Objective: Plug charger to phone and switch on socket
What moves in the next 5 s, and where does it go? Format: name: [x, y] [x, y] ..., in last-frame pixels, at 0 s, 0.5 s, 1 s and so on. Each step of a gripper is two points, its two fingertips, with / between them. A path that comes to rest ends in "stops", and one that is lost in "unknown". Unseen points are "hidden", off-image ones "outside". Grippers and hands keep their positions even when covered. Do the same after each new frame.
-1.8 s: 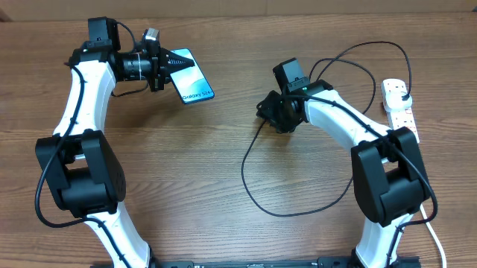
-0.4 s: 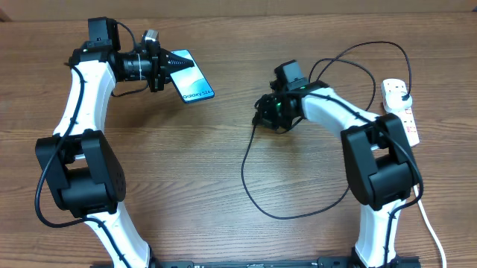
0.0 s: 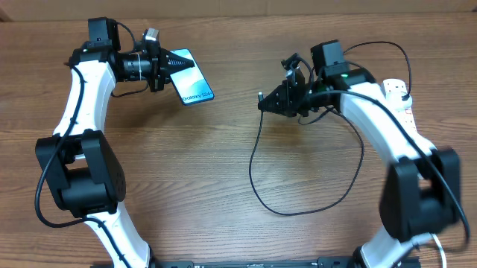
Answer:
Galaxy smartphone with blue screen: [190, 77] [194, 77] [202, 78] [203, 78] [203, 77] [206, 78] stops
black charger cable connector: [261, 100] [252, 115] [218, 119] [216, 119] [215, 119] [214, 118] [213, 118] [215, 117] stops
robot's left gripper: [192, 64]/[193, 63] [200, 62]/[200, 62] [209, 63]/[209, 63] [210, 62]/[210, 62] [210, 62]/[210, 62] [214, 63]/[214, 63] stops
robot's right gripper: [262, 108]/[262, 108] [252, 126]/[253, 126] [221, 129]/[221, 129] [219, 129]/[219, 129] [217, 129]/[217, 129] [217, 128]/[217, 128] [216, 129]/[216, 129] [220, 126]/[220, 126] [220, 125]/[220, 125] stops

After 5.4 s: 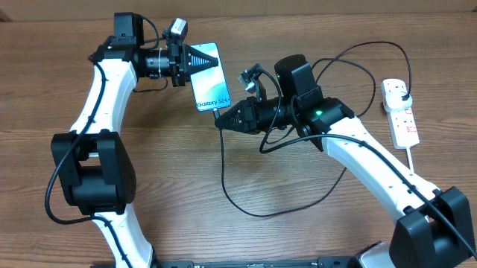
Galaxy smartphone with blue screen: [209, 77] [210, 76] [215, 82] [204, 105] [198, 115] [199, 126] [200, 127] stops
black charger cable connector: [216, 115] [216, 115] [222, 119] [209, 141] [201, 150] [200, 157] stops
robot's left gripper: [218, 63]/[218, 62] [219, 62]/[219, 62] [222, 68]/[222, 68] [211, 95]/[211, 95] [206, 108]/[207, 108] [207, 118]/[207, 117] [202, 121]/[210, 117] [198, 122]/[206, 119] [184, 122]/[197, 118] [166, 96]/[181, 92] [152, 65]/[187, 58]
robot's right gripper: [220, 122]/[220, 122] [219, 122]/[219, 122] [233, 115]/[238, 117] [261, 117]/[269, 120] [274, 126]/[284, 129] [276, 126]/[287, 128] [277, 126]/[287, 128] [278, 127]/[288, 130] [278, 127]/[289, 130] [331, 101]/[338, 105] [439, 99]/[439, 99]

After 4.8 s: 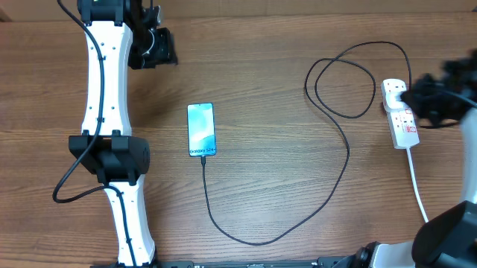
robot's left gripper: [157, 65]/[178, 61] [152, 65]/[187, 58] stops
robot's right gripper: [403, 97]/[403, 97] [446, 107]/[446, 107] [429, 111]/[429, 111] [416, 105]/[416, 105] [411, 109]/[411, 109] [409, 110]/[409, 110] [409, 111]/[409, 111] [408, 111]/[408, 111] [405, 112]/[405, 112] [437, 125]/[437, 125] [436, 86]/[436, 87]

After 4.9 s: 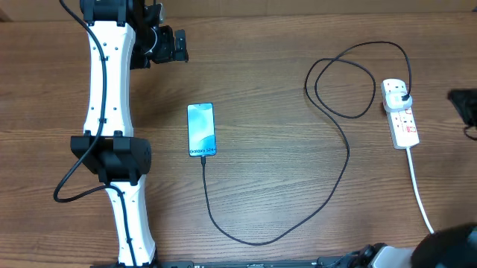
robot's right gripper: [448, 92]/[448, 92] [355, 96]/[379, 101] [342, 111]/[377, 118] [341, 103]/[383, 99] [332, 130]/[374, 119] [328, 143]/[367, 130] [326, 153]/[364, 141] [322, 158]/[359, 147] stops

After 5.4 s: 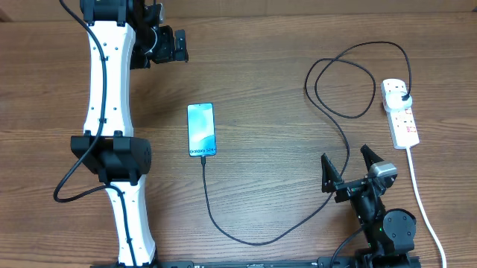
robot's left gripper: [152, 65]/[188, 58] [145, 71]/[185, 64] [132, 128]/[176, 122] [124, 149]/[169, 145] [126, 135]/[169, 134] [136, 151]/[176, 152] [140, 157]/[179, 161] stops

